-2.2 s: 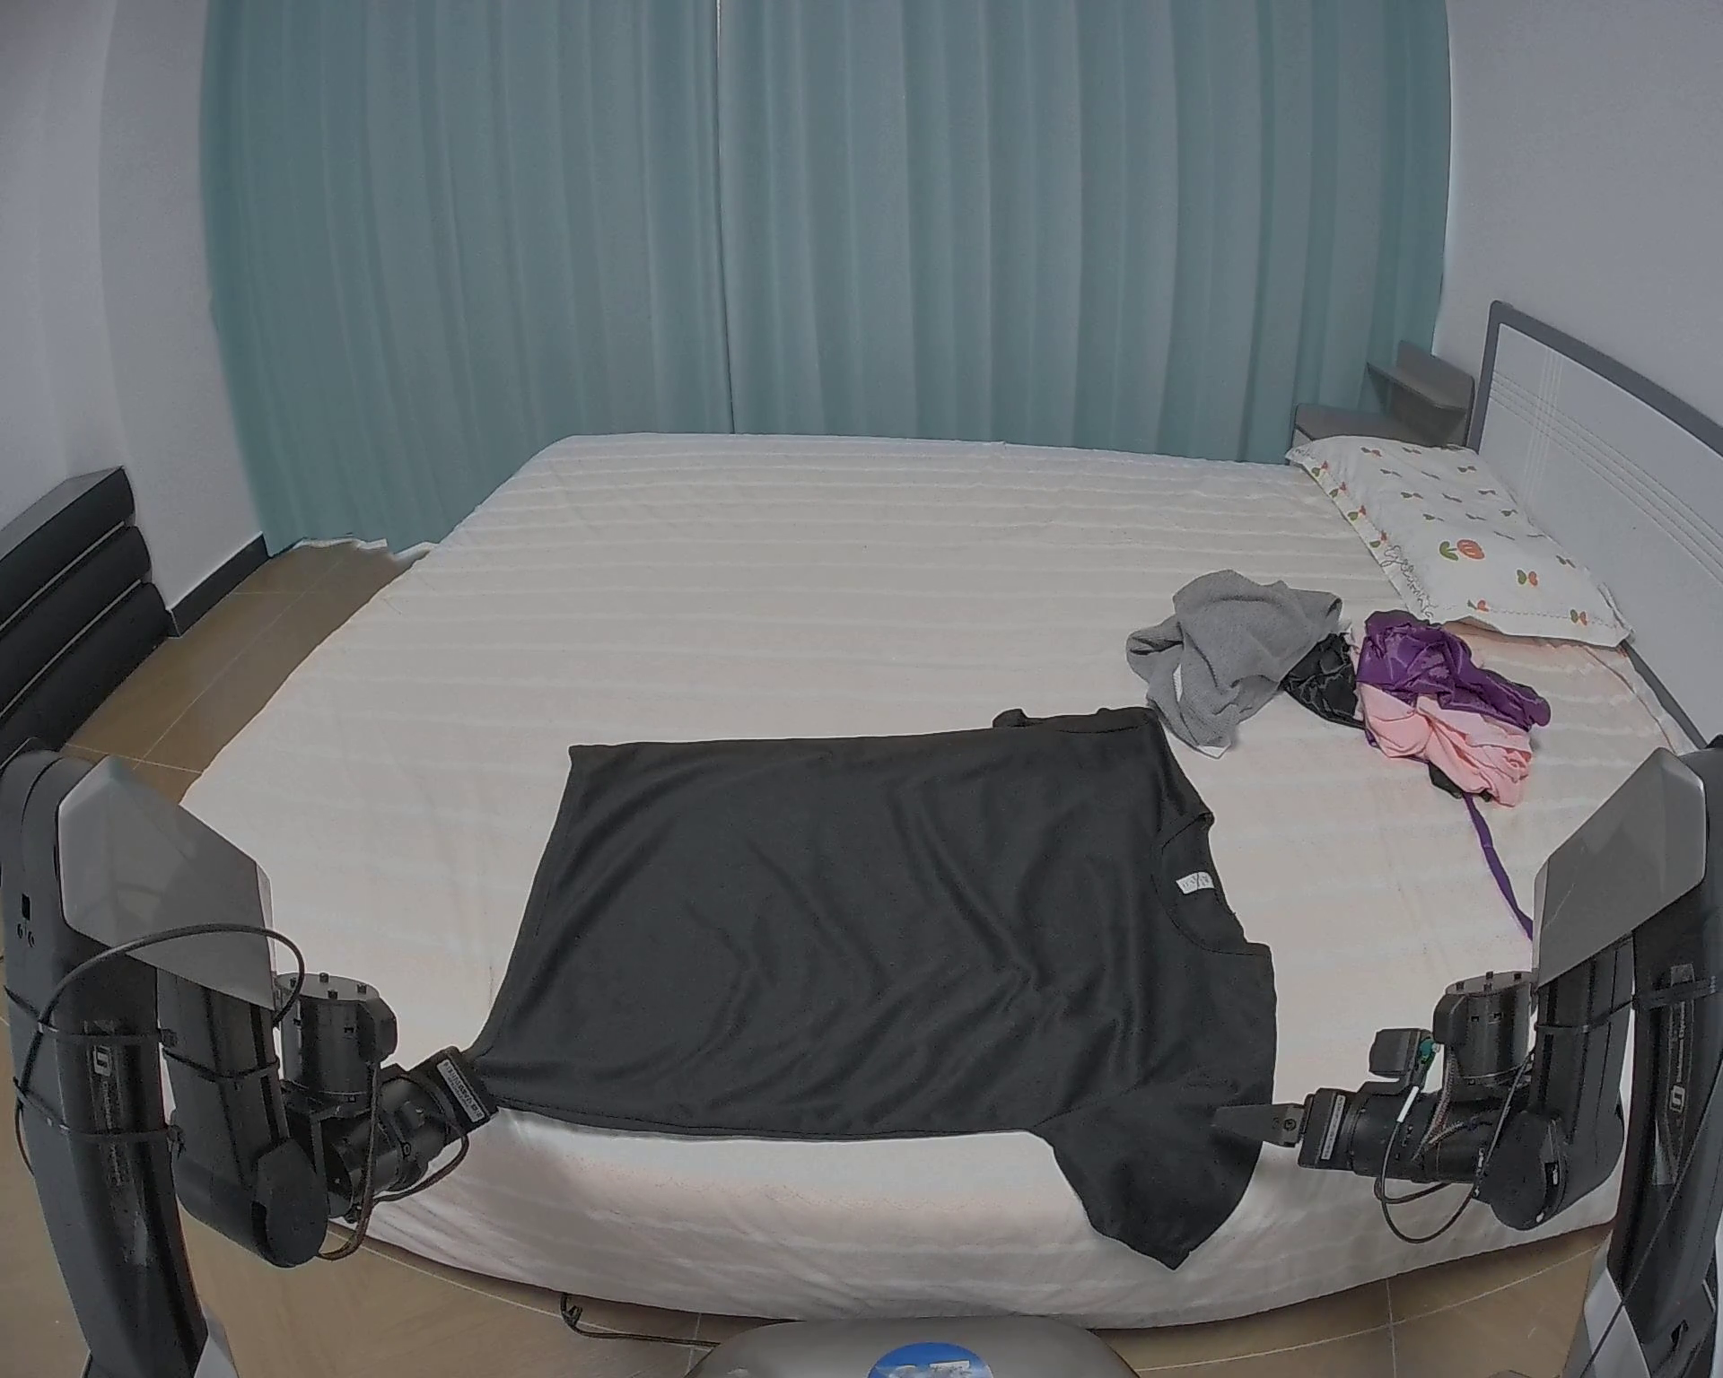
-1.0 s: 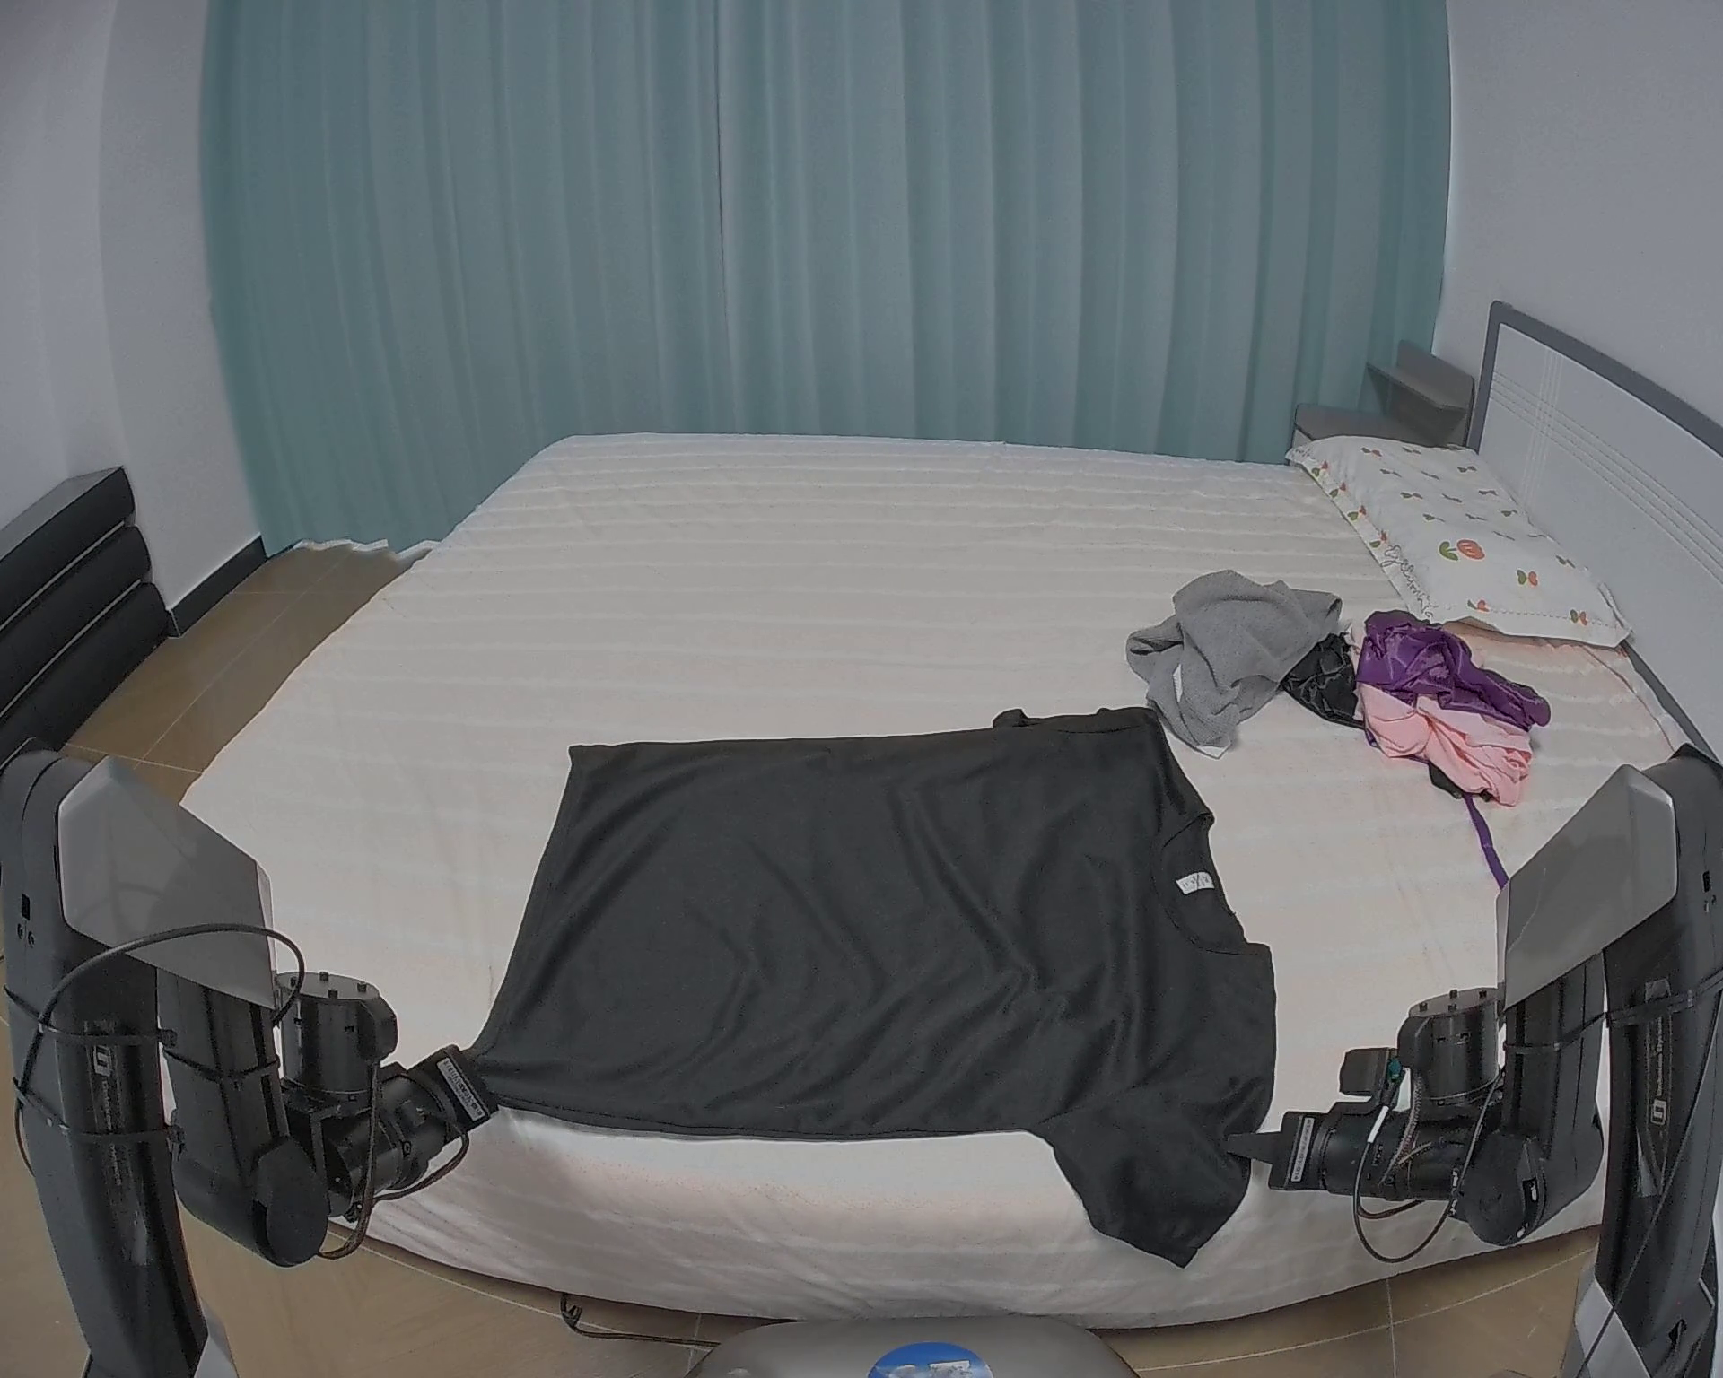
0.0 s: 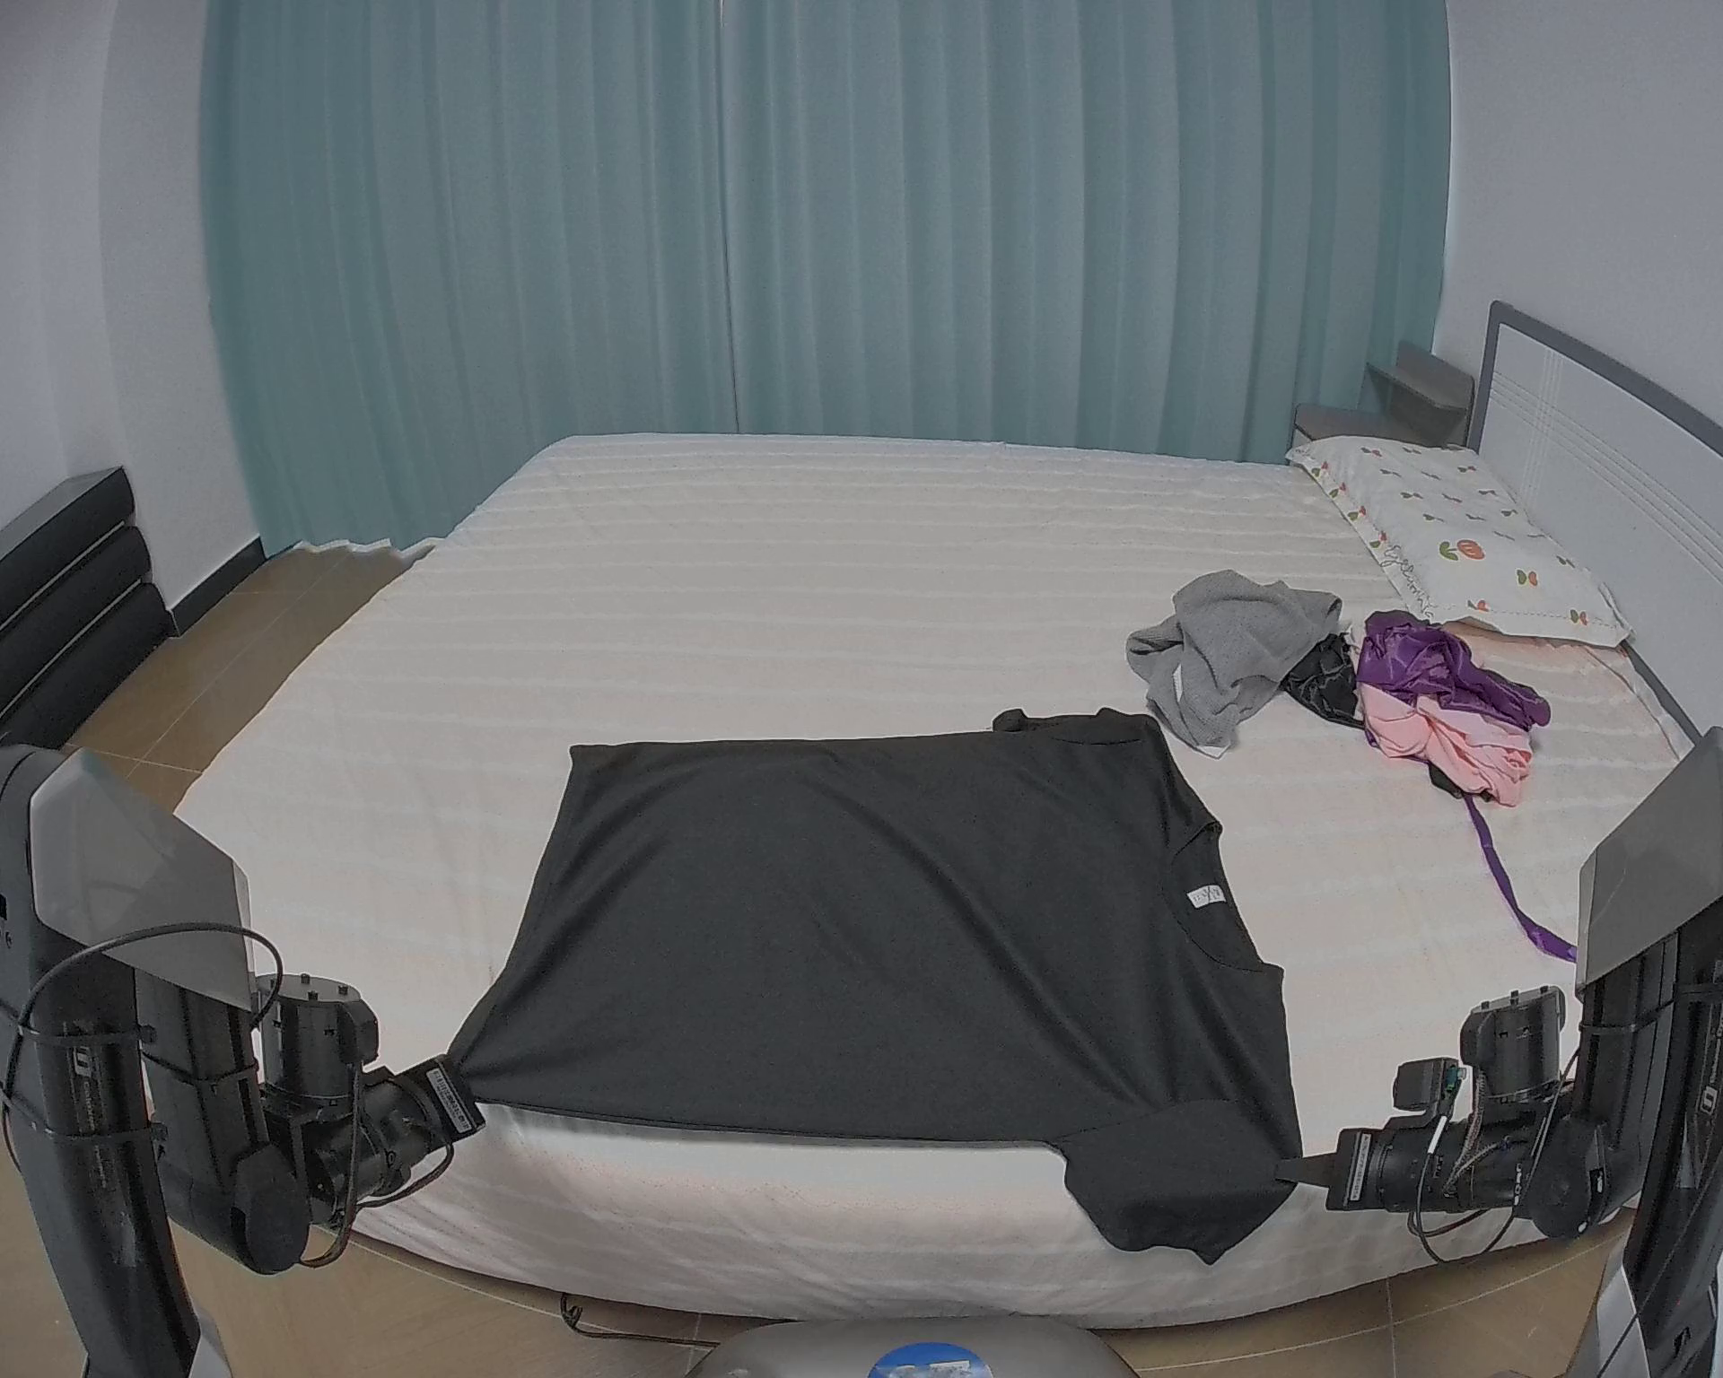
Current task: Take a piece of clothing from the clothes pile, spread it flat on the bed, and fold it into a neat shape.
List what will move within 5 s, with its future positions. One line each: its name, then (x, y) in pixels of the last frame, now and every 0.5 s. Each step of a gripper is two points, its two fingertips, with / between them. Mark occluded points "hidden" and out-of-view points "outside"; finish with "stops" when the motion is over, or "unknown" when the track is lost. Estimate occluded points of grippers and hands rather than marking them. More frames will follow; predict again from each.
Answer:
black T-shirt: (907, 950) (902, 961) (907, 973) (908, 989) (903, 1013) (893, 1034) (891, 1011) (891, 989) stops
robot's left gripper: (452, 1088)/(457, 1086) (424, 1107)/(430, 1105) (449, 1138)/(455, 1137) (432, 1167)/(439, 1167) (413, 1188)/(421, 1188) (394, 1220)/(401, 1221) (395, 1151)/(402, 1151) (390, 1028)/(397, 1027) (400, 1056)/(407, 1055) (415, 1037)/(421, 1035) (402, 1053)/(409, 1052)
robot's right gripper: (1282, 1171)/(1286, 1171) (1278, 1181)/(1282, 1181) (1297, 1201)/(1302, 1201) (1302, 1213)/(1306, 1213) (1309, 1235)/(1314, 1234) (1318, 1254)/(1323, 1253) (1321, 1183)/(1326, 1181) (1313, 1077)/(1318, 1077) (1317, 1086)/(1322, 1086) (1314, 1054)/(1319, 1055) (1335, 1086)/(1339, 1086)

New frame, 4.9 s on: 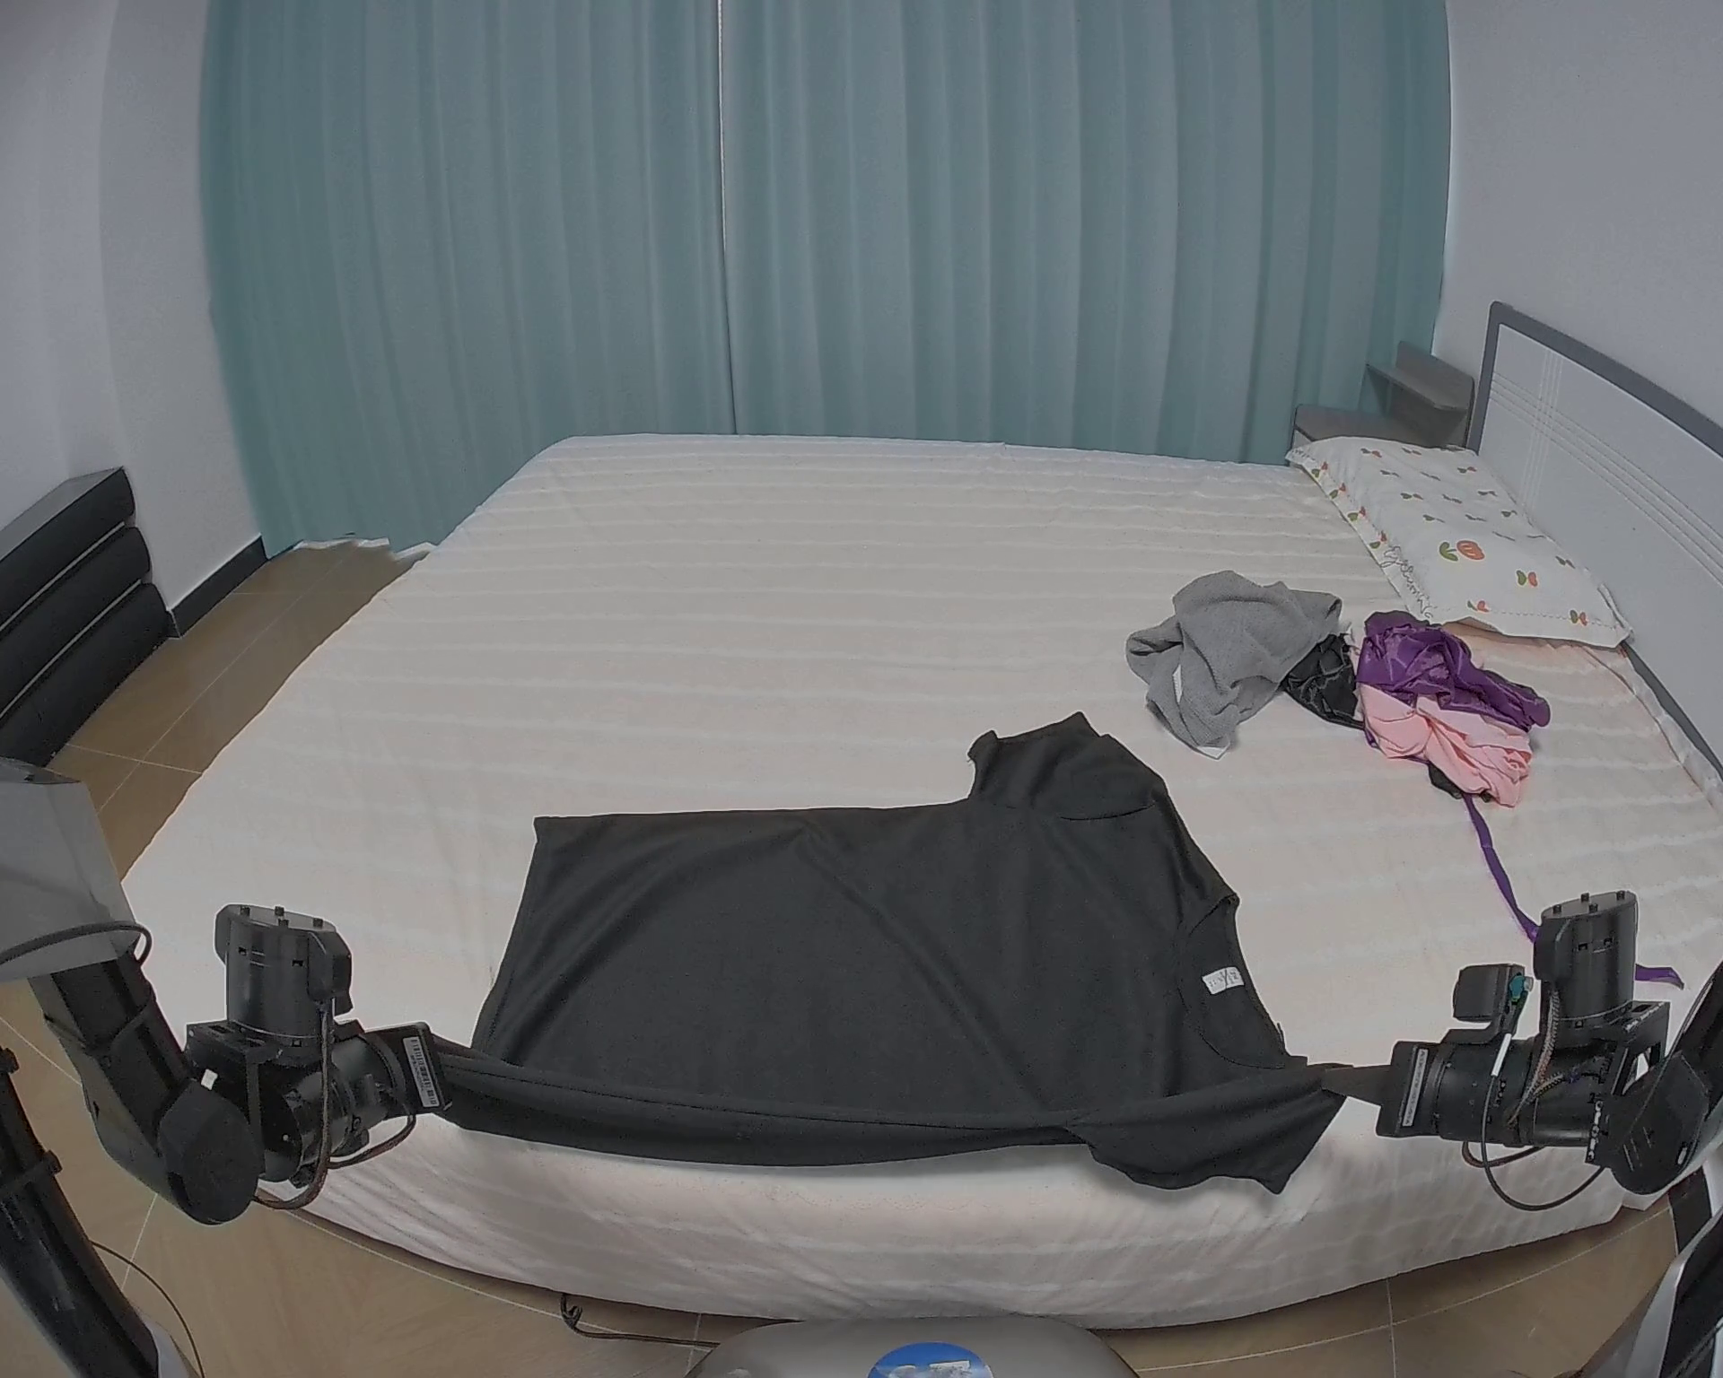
black T-shirt: (891, 982) (889, 980) (886, 972) (886, 969) (886, 969) (886, 969) (886, 969) (886, 969) (886, 1024) (886, 1035) (886, 1039)
robot's left gripper: (406, 1051)/(413, 1050) (407, 1046)/(413, 1045) (422, 986)/(429, 985) (428, 992)/(435, 990) (453, 980)/(460, 979) (482, 977)/(488, 976) (448, 999)/(543, 957) (449, 972)/(535, 909) (461, 986)/(544, 924) (451, 1018)/(532, 962) (461, 1027)/(543, 975)
robot's right gripper: (1330, 1078)/(1334, 1078) (1328, 1067)/(1333, 1068) (1296, 1009)/(1300, 1010) (1289, 1004)/(1293, 1005) (1263, 988)/(1267, 989) (1237, 985)/(1241, 986) (1195, 983)/(1271, 1005) (1221, 989)/(1303, 1013) (1227, 1010)/(1309, 1032) (1222, 1035)/(1305, 1056) (1219, 1041)/(1303, 1062)

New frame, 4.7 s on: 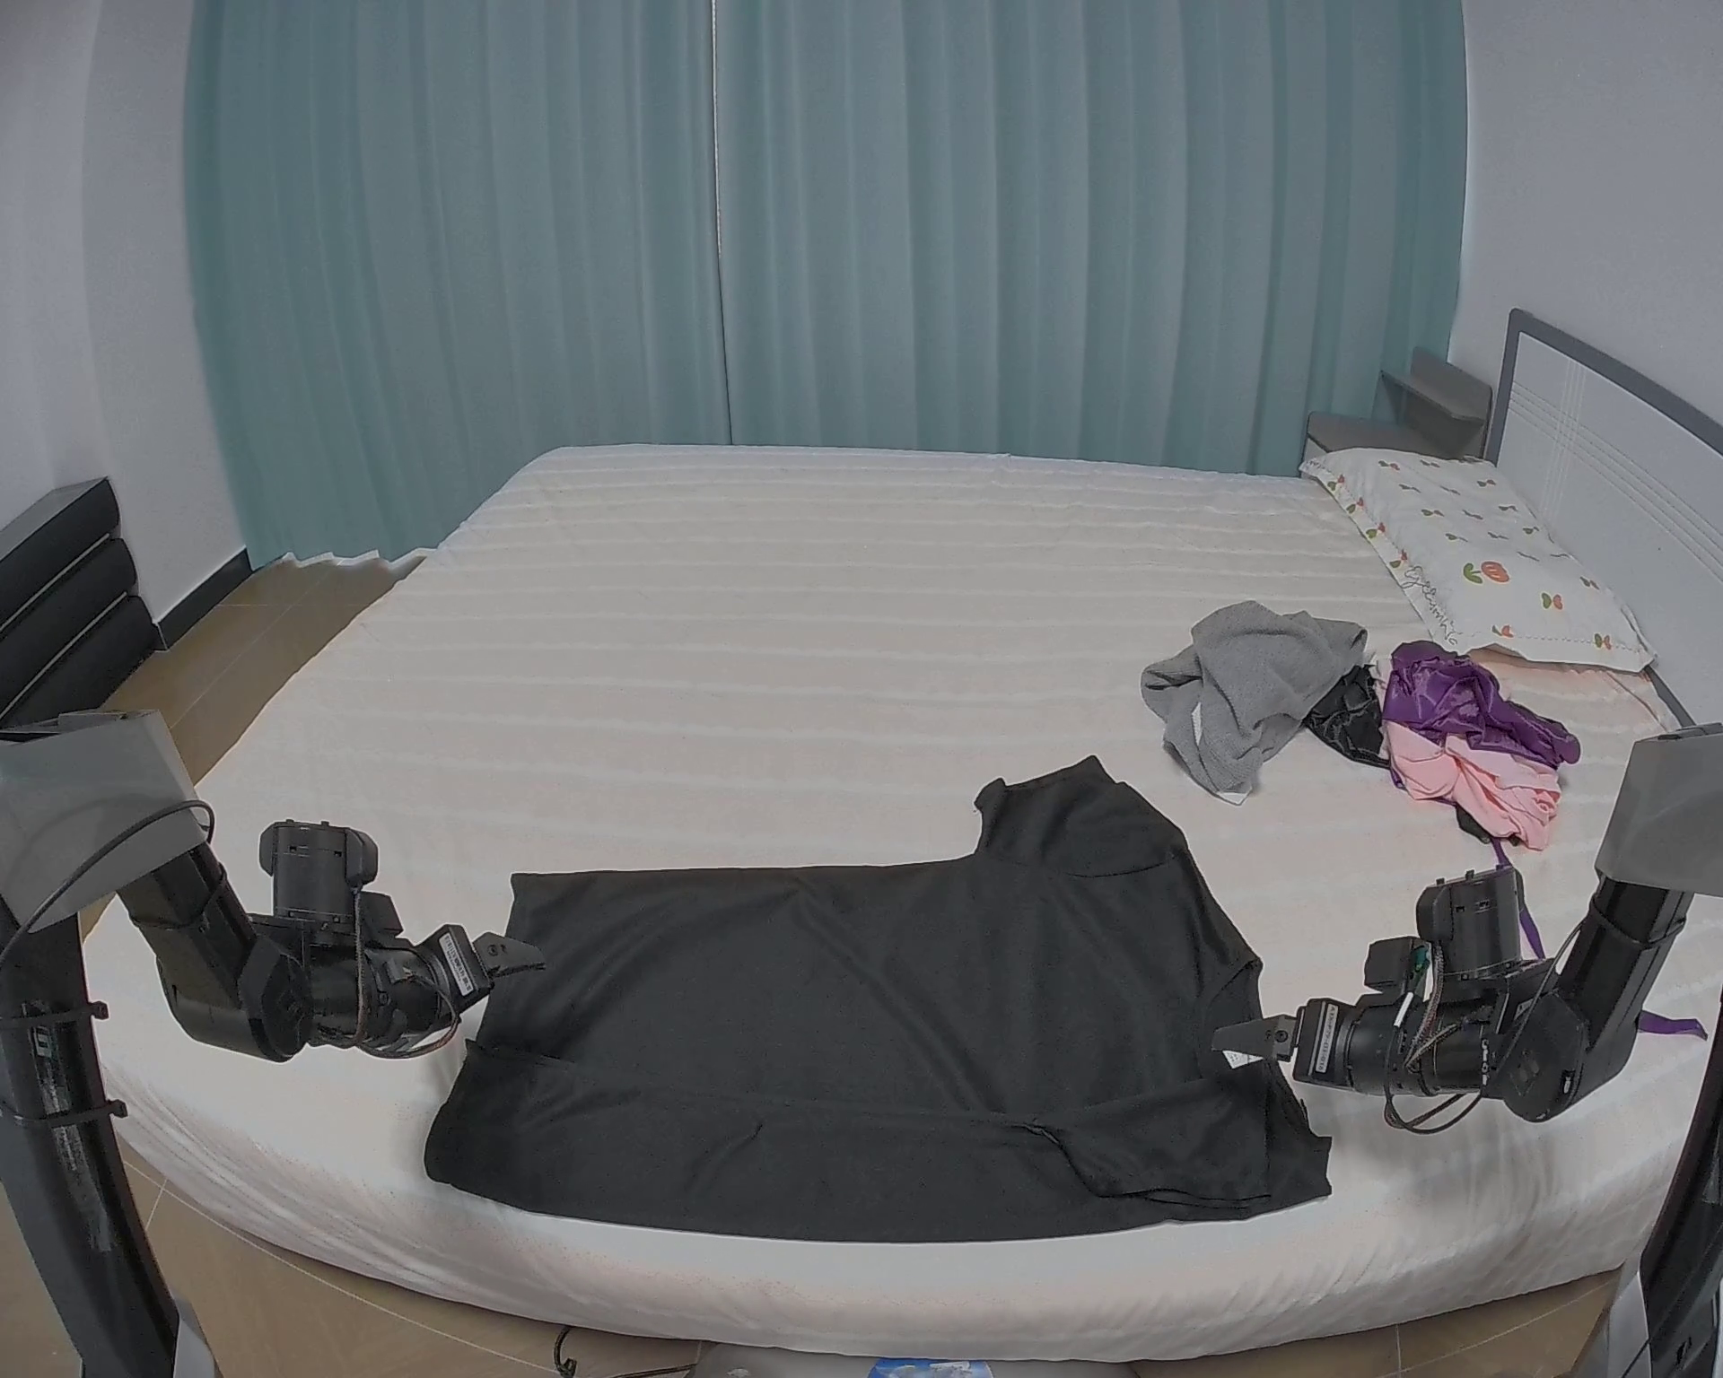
robot's left gripper: (457, 1015)/(537, 962) (462, 1037)/(548, 987) (475, 1050)/(481, 1048) (470, 1051)/(476, 1048) (470, 1051)/(476, 1049) (464, 1042)/(471, 1040) (448, 1038)/(454, 1036) (453, 1039)/(459, 1036) (444, 1069)/(500, 1048) (423, 1048)/(512, 1001) (420, 1028)/(506, 974)
robot's right gripper: (1219, 1040)/(1303, 1060) (1220, 1043)/(1302, 1064) (1221, 1047)/(1304, 1066) (1209, 1039)/(1293, 1059) (1202, 1065)/(1282, 1075) (1267, 1057)/(1272, 1058) (1289, 1020)/(1293, 1021) (1272, 1014)/(1276, 1015) (1216, 1030)/(1276, 1040) (1256, 982)/(1336, 1009) (1303, 958)/(1380, 989)

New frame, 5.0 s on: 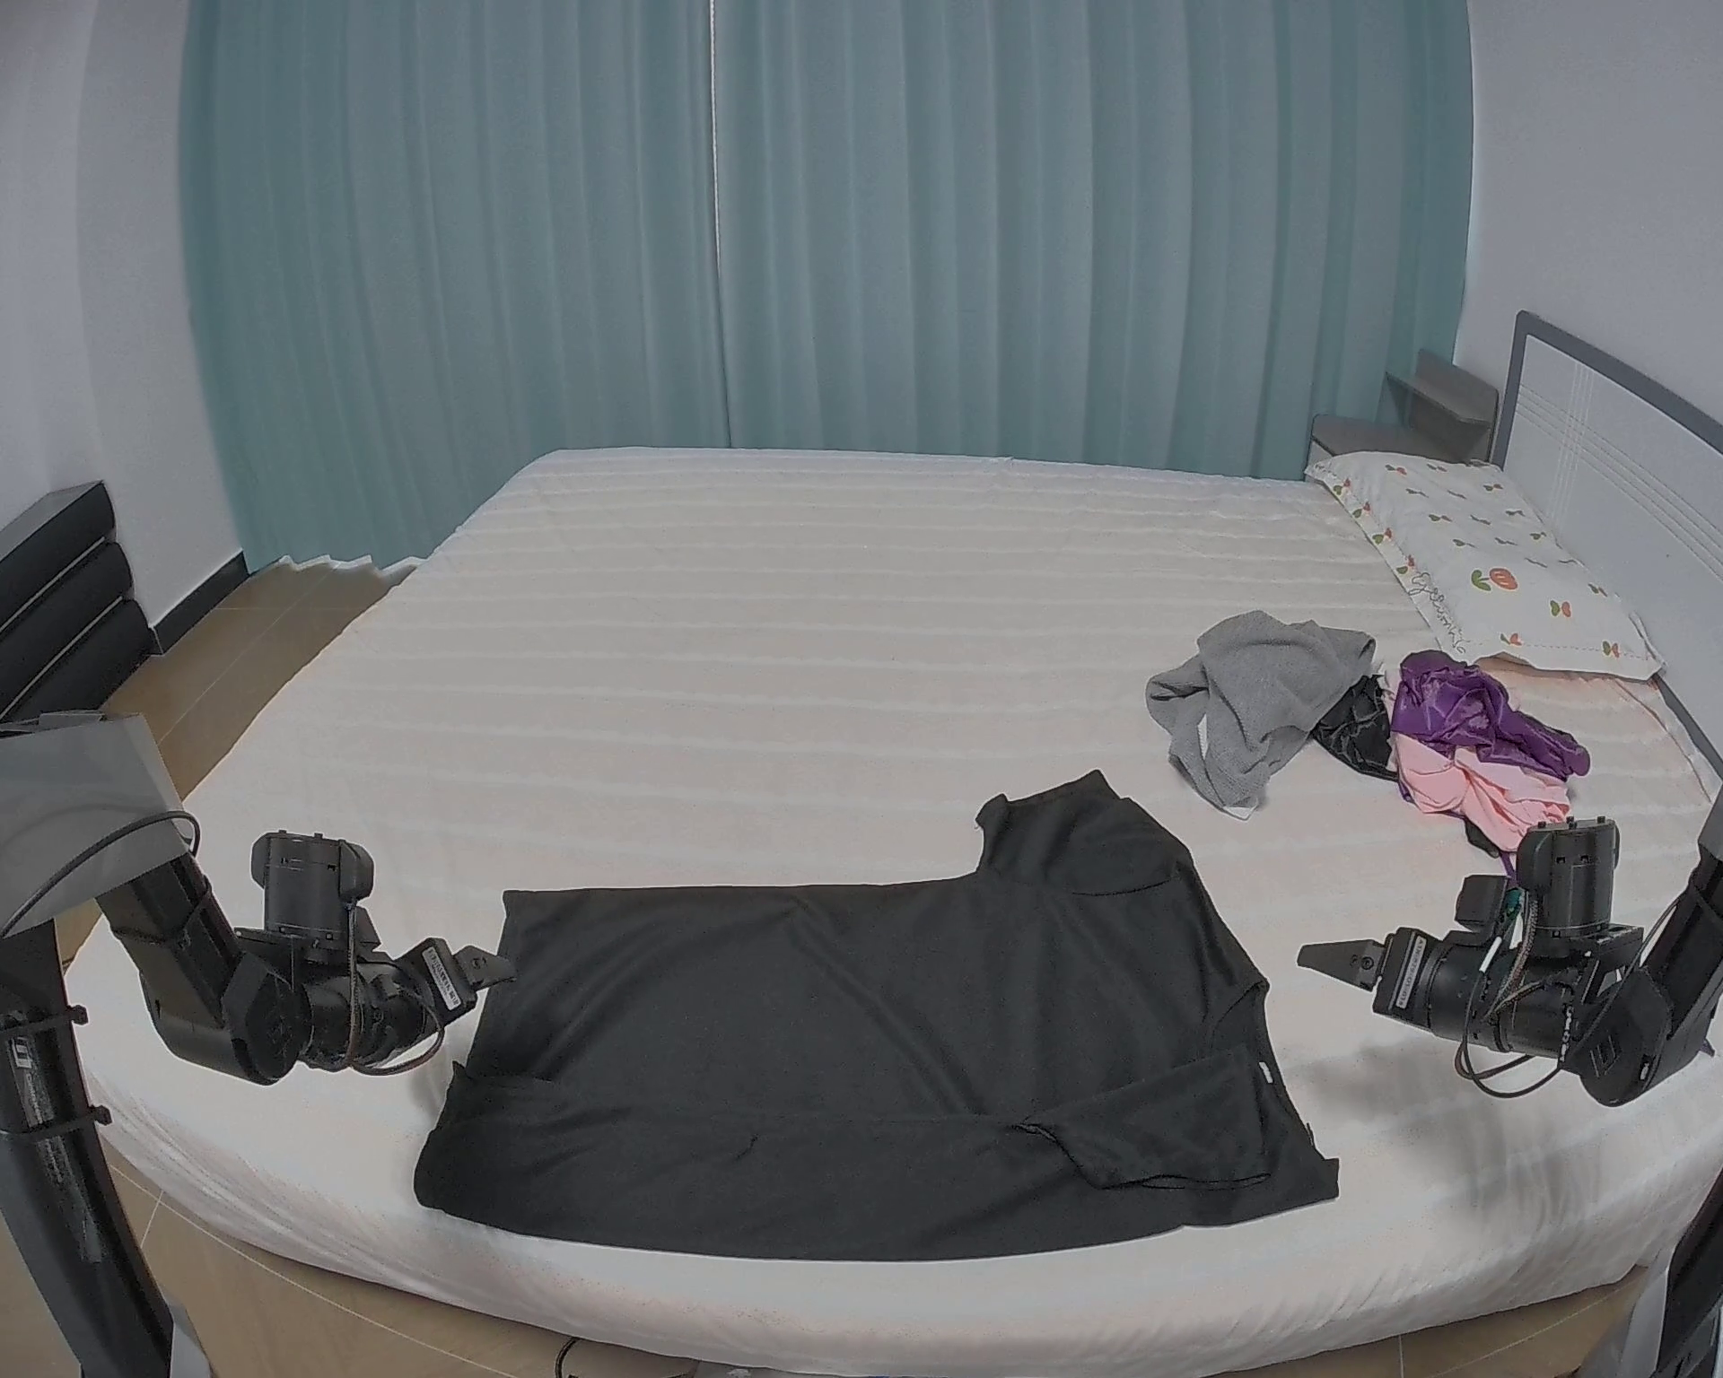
robot's left gripper: (420, 1028)/(506, 974) (421, 1016)/(507, 961) (443, 896)/(525, 838) (495, 893)/(573, 840) (523, 899)/(561, 870) (514, 869)/(518, 865) stops
robot's right gripper: (1303, 958)/(1380, 989) (1296, 964)/(1374, 995) (1282, 971)/(1361, 1001) (1271, 982)/(1350, 1013) (1261, 984)/(1340, 1015) (1251, 946)/(1328, 980) (1179, 861)/(1257, 897) (1138, 859)/(1216, 893) (1194, 898)/(1199, 900) (1200, 909)/(1208, 913) (1146, 838)/(1220, 877)

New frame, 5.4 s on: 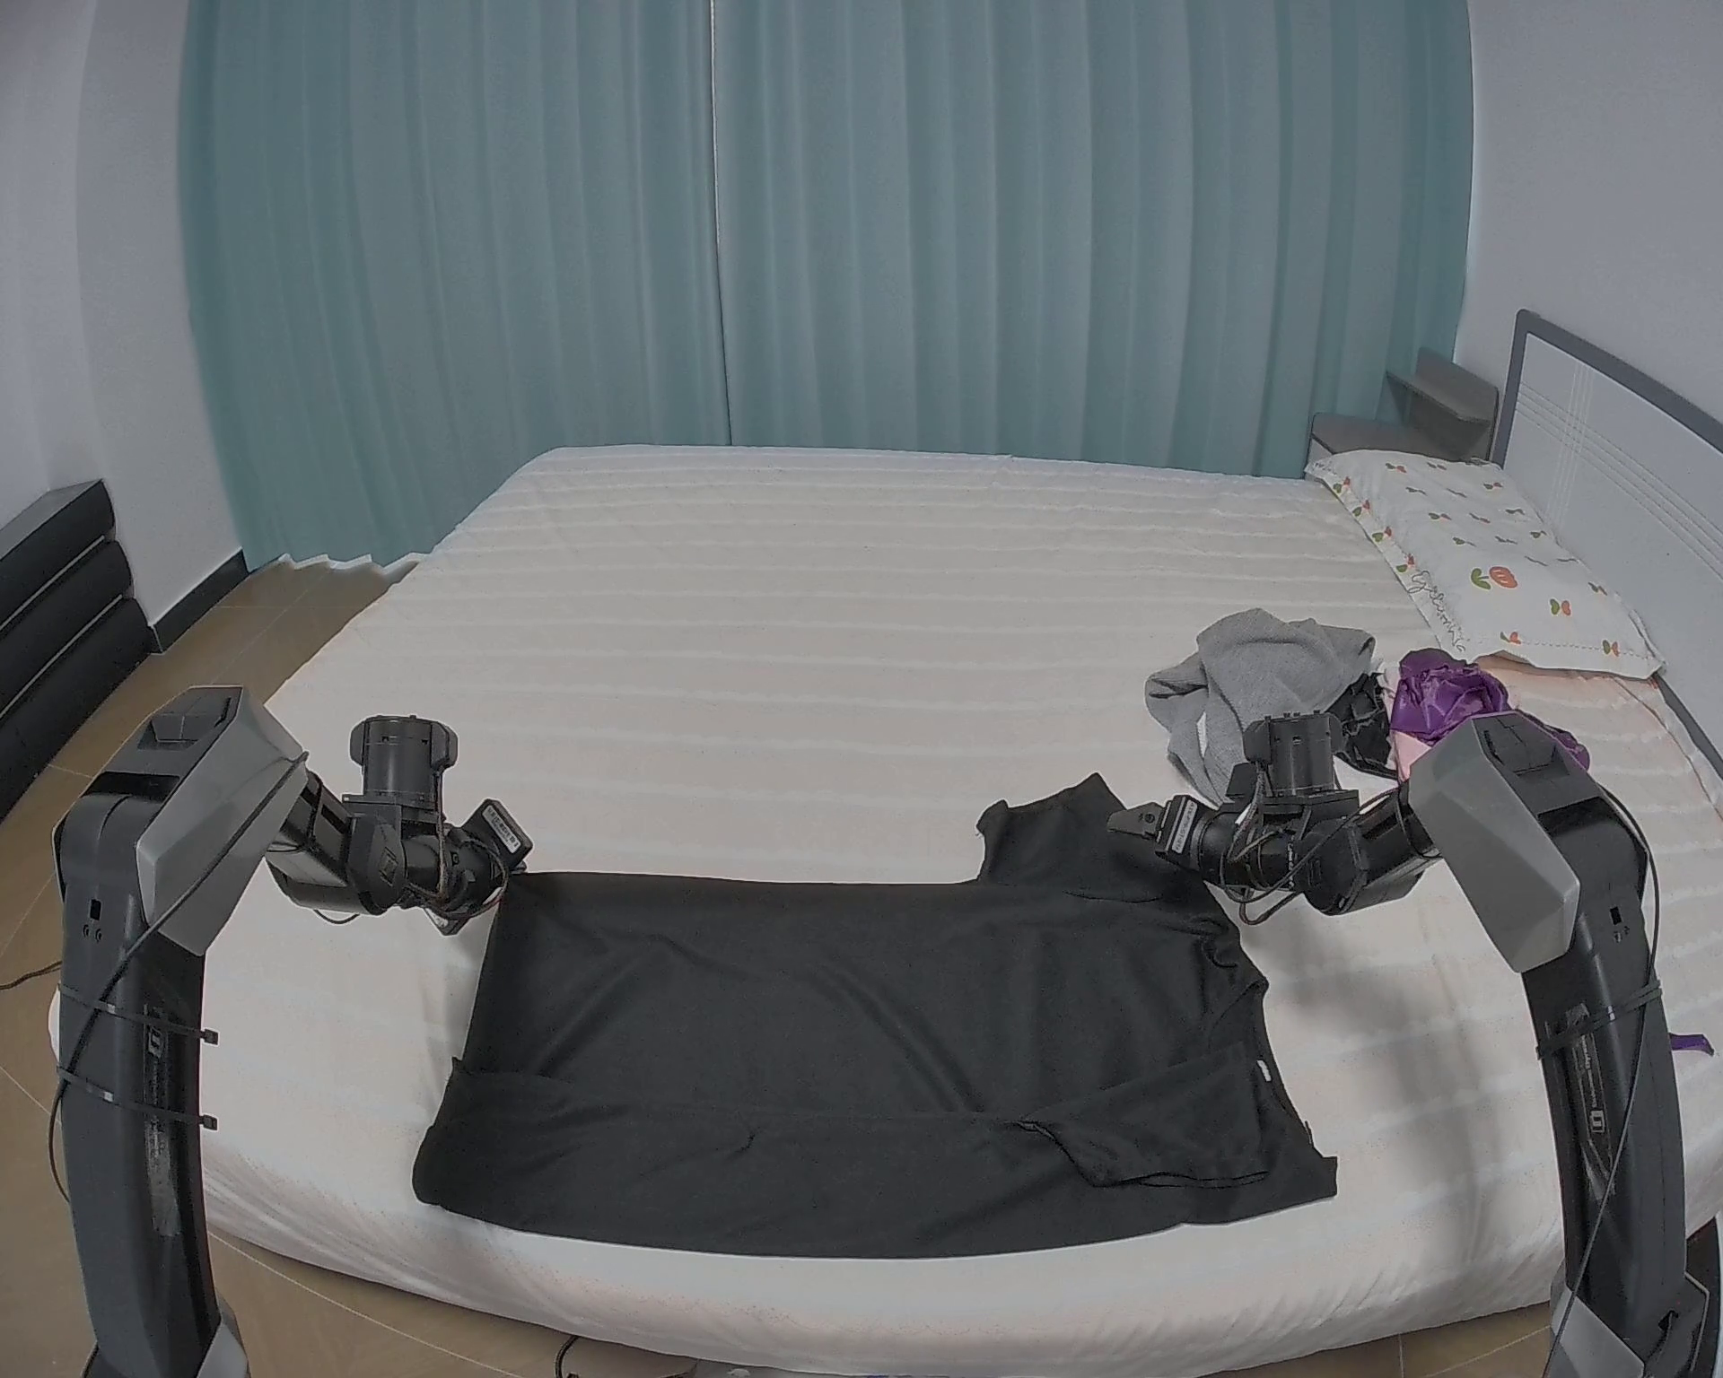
black T-shirt: (883, 1050) (883, 1050) (880, 1047) (872, 1036) (870, 1034) (869, 1031) (867, 1028) (867, 1028) (867, 1044) (870, 1073) (875, 1093)
robot's left gripper: (516, 873)/(521, 869) (517, 871)/(521, 866) (510, 857)/(515, 852) (499, 834)/(503, 829) (489, 827)/(493, 822) (488, 822)/(492, 817) (488, 821)/(492, 816) (480, 822)/(484, 817) (478, 846)/(482, 841) (469, 916)/(473, 911) (470, 985)/(476, 980)
robot's right gripper: (1116, 826)/(1190, 865) (1154, 852)/(1158, 854) (1169, 821)/(1173, 823) (1201, 797)/(1204, 800) (1199, 780)/(1203, 784) (1207, 760)/(1210, 764) (1208, 775)/(1211, 778) (1216, 783)/(1220, 786) (1220, 813)/(1224, 816) (1236, 863)/(1239, 867) (1248, 945)/(1252, 947)

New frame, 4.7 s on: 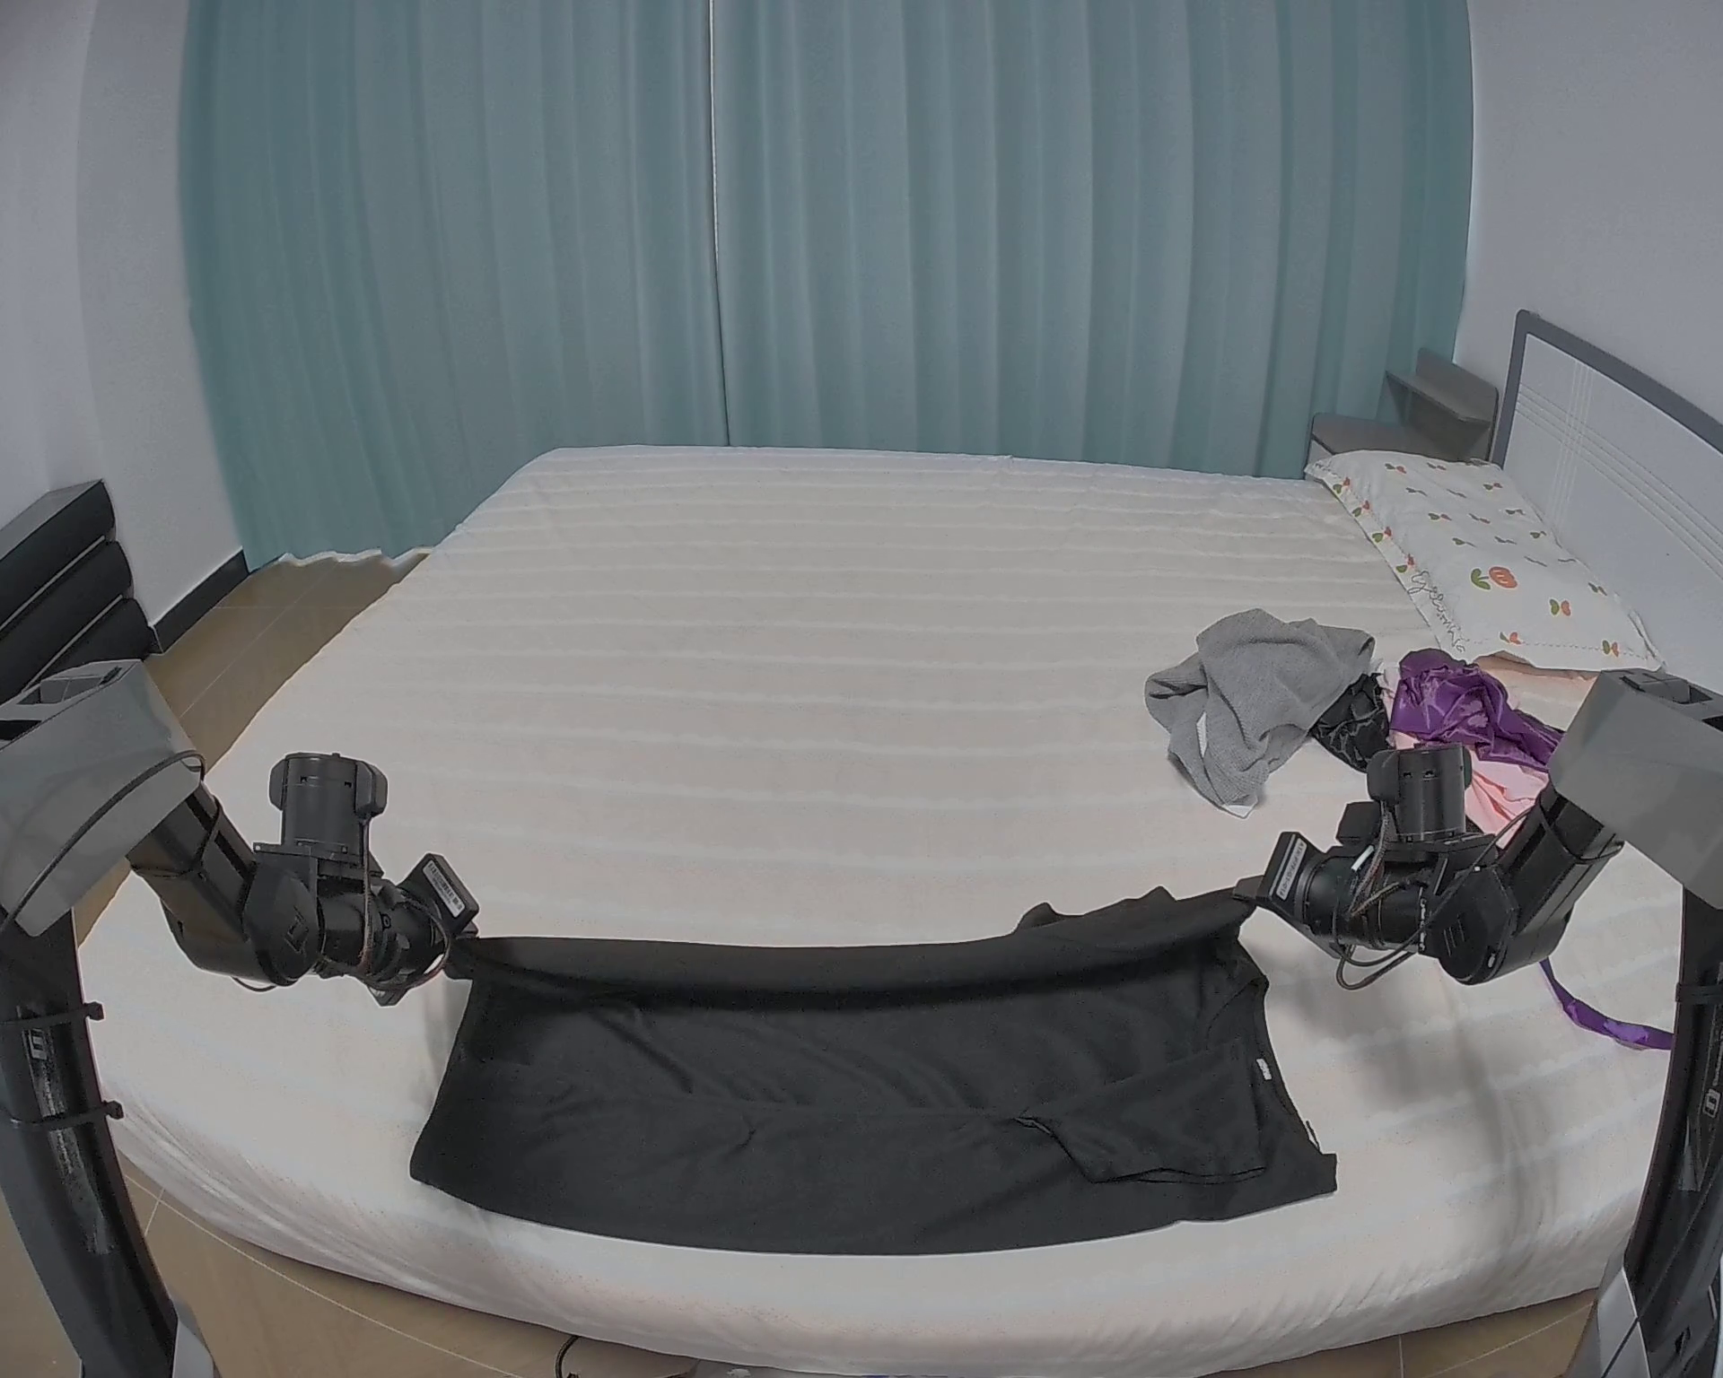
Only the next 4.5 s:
robot's left gripper: (468, 937)/(472, 932) (471, 1009)/(476, 1005) (468, 1049)/(473, 1045) (459, 1047)/(464, 1043) (440, 1075)/(487, 1044) (424, 1028)/(505, 963) (476, 982)/(489, 973) (453, 924)/(456, 919) (460, 928)/(464, 924) (453, 1019)/(535, 976)
robot's right gripper: (1242, 890)/(1246, 893) (1252, 972)/(1256, 974) (1260, 996)/(1264, 998) (1267, 981)/(1272, 983) (1244, 1014)/(1271, 1023) (1233, 946)/(1308, 989) (1232, 935)/(1306, 979) (1225, 932)/(1298, 976) (1224, 937)/(1297, 981) (1226, 948)/(1300, 992)

